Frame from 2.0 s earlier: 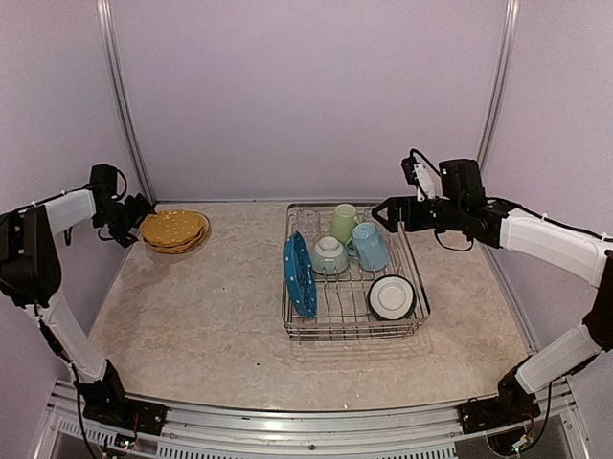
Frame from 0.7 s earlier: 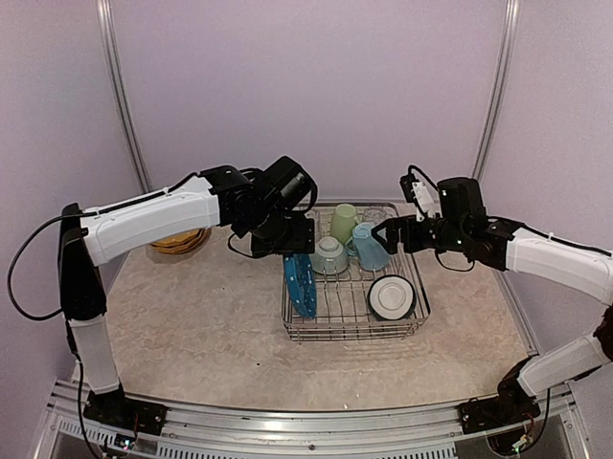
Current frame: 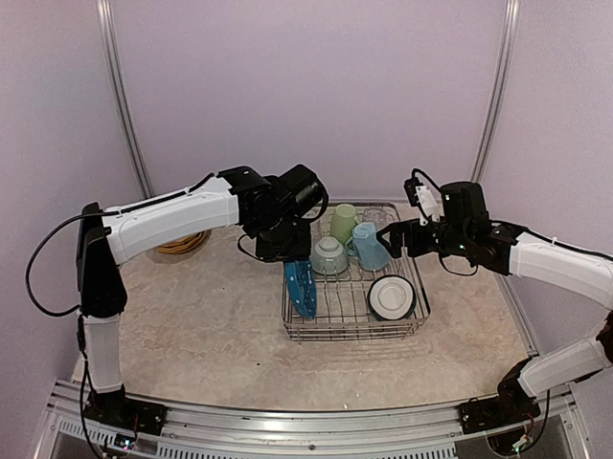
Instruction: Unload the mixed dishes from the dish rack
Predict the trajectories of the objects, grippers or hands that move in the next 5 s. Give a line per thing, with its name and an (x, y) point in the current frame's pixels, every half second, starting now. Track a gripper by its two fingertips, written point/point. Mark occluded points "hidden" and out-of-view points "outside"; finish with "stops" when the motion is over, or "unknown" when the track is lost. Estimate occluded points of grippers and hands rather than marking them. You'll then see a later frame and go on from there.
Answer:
blue polka-dot plate: (300, 274) (300, 274) (298, 273) (295, 266) (292, 259) (287, 251) (284, 231) (239, 213) (175, 209) (160, 220) (163, 218)
robot's left gripper: (284, 258)/(303, 257) (286, 256)/(296, 255) (285, 251)/(295, 250) (284, 245)/(295, 244) (280, 233)/(291, 233) (270, 228)/(281, 227) (261, 221)/(269, 215) (207, 206)/(210, 198) (136, 215)/(138, 207) (131, 224)/(132, 217) (141, 222)/(143, 215)
robot's right gripper: (378, 235)/(410, 228) (378, 235)/(410, 228) (379, 234)/(411, 226) (379, 233)/(411, 226) (379, 231)/(411, 225) (379, 230)/(411, 224) (378, 229)/(411, 223) (381, 229)/(414, 224) (384, 229)/(418, 224) (386, 220)/(420, 217) (386, 219)/(421, 217)

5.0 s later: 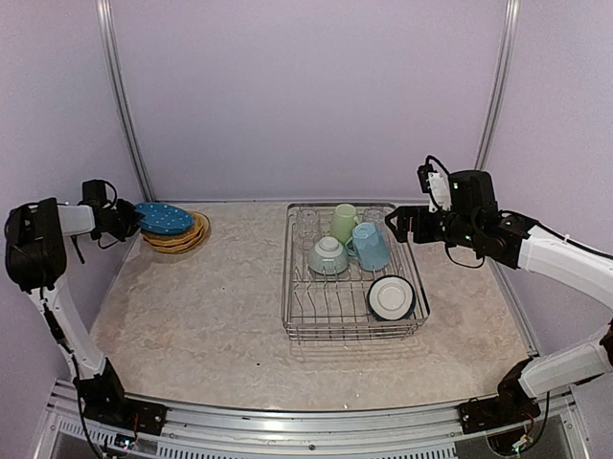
light blue mug: (369, 247) (369, 247) (369, 247) (369, 247) (369, 247) (369, 247) (369, 247) (369, 247) (371, 249) (363, 225) (350, 210)
robot's left gripper: (140, 222)/(143, 216) (145, 225)/(149, 214) (130, 223)/(144, 199) (122, 214)/(147, 189) (107, 218)/(128, 188) (157, 214)/(183, 190) (198, 224)/(228, 207) (201, 222)/(231, 206) (202, 222)/(232, 206) (209, 224)/(239, 207) (269, 227)/(286, 203)
robot's right gripper: (387, 219)/(421, 217) (386, 219)/(420, 217) (384, 219)/(418, 217) (386, 219)/(421, 216) (387, 219)/(423, 214) (365, 229)/(399, 219) (353, 247)/(385, 230) (356, 249)/(381, 234) (358, 250)/(383, 236) (350, 220)/(377, 211) (344, 200)/(366, 203)

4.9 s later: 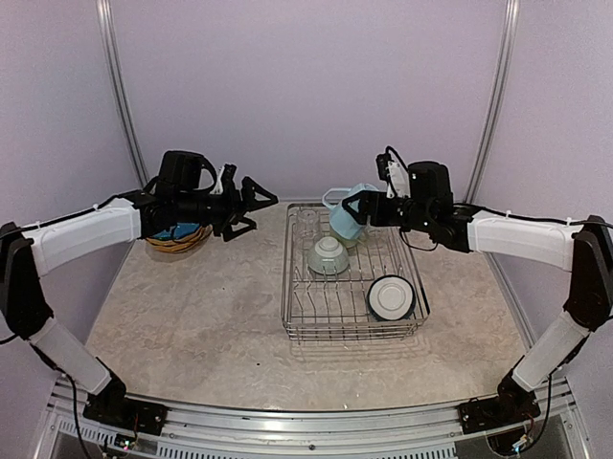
light blue mug: (351, 210) (345, 203) (346, 203) (344, 201) (335, 204) (301, 204) (243, 203) (224, 223) (214, 230) (209, 232) (215, 230)
robot's left gripper: (256, 225)/(276, 201) (320, 229)/(325, 209) (331, 214)/(330, 207) (330, 205)/(330, 204) (321, 203)/(321, 202) (289, 198)/(290, 197) (245, 200)/(246, 199) (234, 221)/(236, 221) (223, 226)/(225, 226) (220, 230)/(222, 231) (215, 228)/(224, 229)
robot's right gripper: (345, 202)/(368, 204) (342, 192)/(355, 201) (344, 191)/(352, 204) (344, 189)/(349, 202) (343, 187)/(350, 202) (353, 187)/(363, 200) (366, 191)/(384, 201) (377, 196)/(401, 203) (378, 201)/(405, 207) stops

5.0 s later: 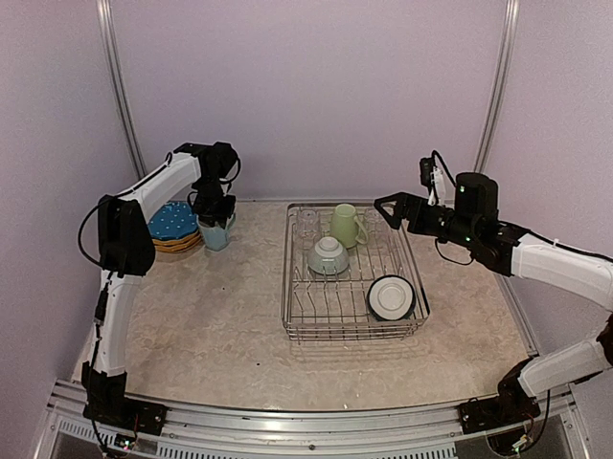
light green mug: (346, 226) (346, 226) (346, 226) (346, 226) (346, 226) (346, 226) (346, 223) (345, 214) (344, 227) (324, 258) (322, 253)
pale green bowl: (329, 256) (329, 256) (329, 256) (329, 256) (329, 256) (329, 256) (328, 256) (328, 257) (329, 256) (336, 249) (343, 240)
robot's left gripper: (215, 227)/(224, 228) (208, 212)/(228, 213) (198, 205)/(227, 201) (222, 228)/(250, 220) (232, 224)/(259, 214) (232, 224)/(259, 214) (233, 224)/(260, 214) (236, 227)/(263, 217) (259, 228)/(282, 213) (300, 237)/(311, 213) (291, 240)/(307, 220)
robot's right gripper: (376, 203)/(403, 209) (370, 209)/(399, 212) (357, 214)/(390, 207) (345, 216)/(374, 204) (334, 220)/(359, 207) (333, 224)/(352, 214) (332, 224)/(351, 213) (335, 204)/(357, 197) (347, 204)/(363, 211) (352, 192)/(352, 192) (350, 207)/(354, 208)

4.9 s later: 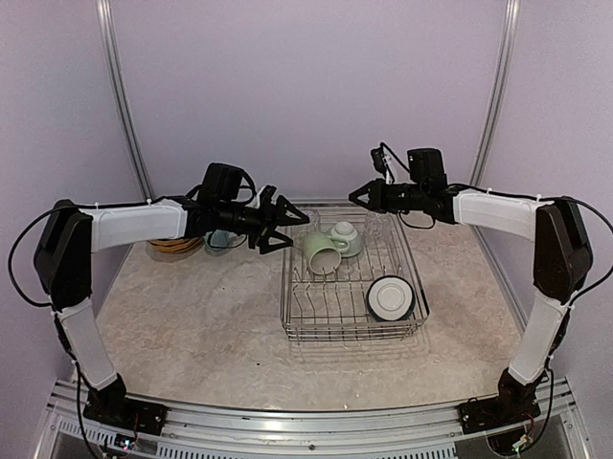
light green mug: (322, 253) (321, 253) (321, 253) (321, 248) (322, 234) (325, 226) (321, 224) (320, 219) (310, 224) (253, 204) (197, 228)
robot's left gripper: (293, 242)/(308, 221) (288, 239)/(307, 221) (285, 235)/(304, 218) (283, 233)/(302, 216) (295, 232)/(324, 229) (295, 231)/(322, 241) (299, 215)/(313, 221) (301, 209)/(303, 210) (292, 222)/(295, 223) (239, 201)/(242, 201) (179, 236)/(181, 236)
robot's right gripper: (350, 198)/(351, 199) (339, 238)/(353, 244) (333, 244)/(341, 251) (334, 246)/(335, 248) (339, 225)/(340, 228) (343, 223)/(343, 227) (337, 220)/(337, 224) (338, 213)/(337, 218) (338, 203)/(341, 233) (339, 206)/(365, 220) (360, 207)/(395, 204)

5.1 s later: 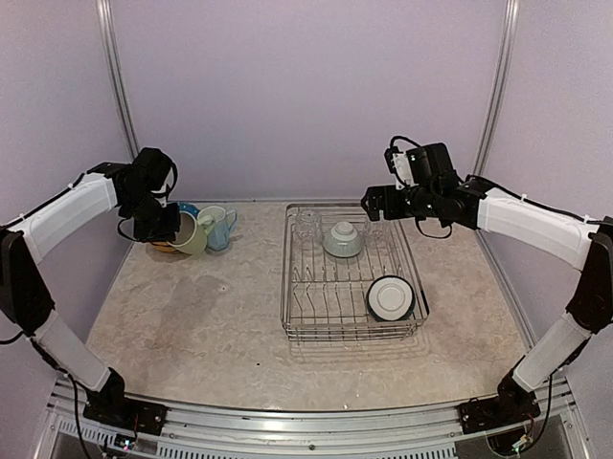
light green mug: (189, 233) (195, 244) (196, 249) stops
clear drinking glass: (376, 228) (376, 228) (376, 228) (376, 228) (376, 228) (376, 228) (376, 228) (376, 228) (376, 225) (372, 204) (351, 207)
robot's left gripper: (172, 239)/(174, 238) (179, 248)/(181, 248) (180, 254)/(184, 254) (178, 249)/(188, 247) (168, 243)/(188, 238) (171, 231)/(197, 225) (178, 198)/(206, 186) (186, 197)/(213, 184) (195, 204)/(222, 191) (231, 211)/(259, 198) (294, 218)/(310, 198)
robot's right gripper: (362, 204)/(397, 200) (368, 208)/(403, 203) (369, 208)/(404, 203) (369, 210)/(404, 204) (370, 214)/(406, 207) (360, 209)/(395, 202) (364, 220)/(396, 214) (365, 220)/(390, 214) (366, 220)/(389, 215) (369, 188)/(390, 191) (358, 185)/(365, 194)

